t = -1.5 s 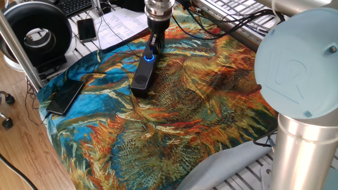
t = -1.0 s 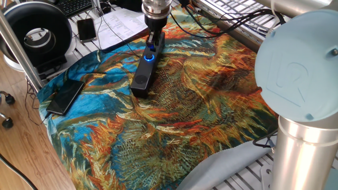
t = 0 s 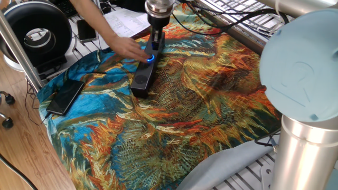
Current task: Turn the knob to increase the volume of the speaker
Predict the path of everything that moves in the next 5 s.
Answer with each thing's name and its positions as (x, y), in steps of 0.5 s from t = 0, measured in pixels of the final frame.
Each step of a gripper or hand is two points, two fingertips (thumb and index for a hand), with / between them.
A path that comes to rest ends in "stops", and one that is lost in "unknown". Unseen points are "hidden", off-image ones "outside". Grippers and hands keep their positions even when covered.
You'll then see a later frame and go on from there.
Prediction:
human hand: (134, 58)/(148, 61) (139, 58)/(151, 58) (145, 58)/(154, 56) (144, 57)/(154, 57) (143, 56)/(151, 59) (142, 55)/(148, 60) (143, 56)/(150, 58) (143, 58)/(153, 56) (143, 58)/(153, 54) outside outside
gripper: (156, 50)/(157, 43) (162, 50)/(162, 42) (163, 50)/(163, 42) (162, 50)/(162, 42) (162, 50)/(162, 42) (161, 50)/(162, 43) (161, 50)/(161, 43) (161, 50)/(161, 43) (161, 50)/(161, 42) (160, 50)/(160, 43) (156, 51)/(157, 43)

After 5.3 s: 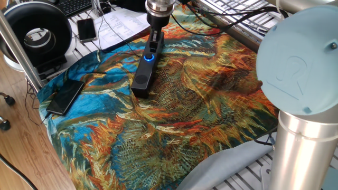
gripper: (152, 52)/(154, 45) (147, 53)/(150, 46) (148, 52)/(150, 45) (149, 54)/(152, 47) (148, 55)/(151, 48) (147, 56)/(151, 48) (144, 57)/(148, 50) (144, 58)/(147, 50) (144, 60)/(147, 53) (146, 61)/(149, 53) (148, 61)/(151, 53)

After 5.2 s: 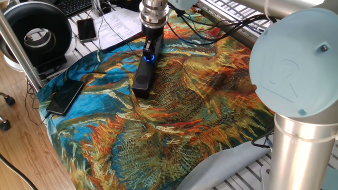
black speaker with blue-lit knob: (148, 64) (148, 64) (148, 64) (148, 64) (148, 64) (148, 63) (147, 62) (147, 61) (147, 59) (147, 57) (147, 56)
gripper: (148, 61)/(151, 53) (147, 61)/(150, 54) (147, 61)/(149, 54) (147, 60)/(149, 55) (147, 59)/(149, 55) (147, 58)/(149, 54) (147, 57)/(150, 53) (147, 56)/(150, 52) (147, 54)/(149, 51) (146, 51)/(149, 48) (147, 49)/(149, 46)

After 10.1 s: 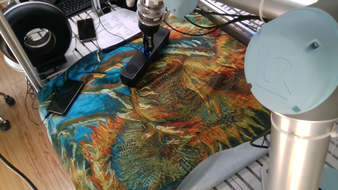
gripper: (146, 53)/(145, 45) (146, 54)/(145, 46) (145, 55)/(144, 47) (147, 54)/(146, 46) (147, 55)/(146, 47) (146, 56)/(145, 50) (148, 52)/(148, 50) (147, 49)/(148, 47) (146, 48)/(146, 46) (144, 47)/(144, 45) (143, 46)/(144, 45)

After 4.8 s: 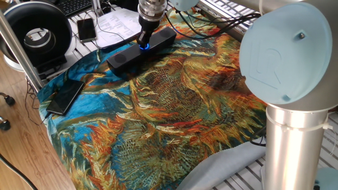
human hand: outside outside (95, 51)/(102, 58) (96, 54)/(105, 60) (97, 58)/(107, 64) (99, 62)/(110, 67) (99, 60)/(107, 64) outside outside outside outside

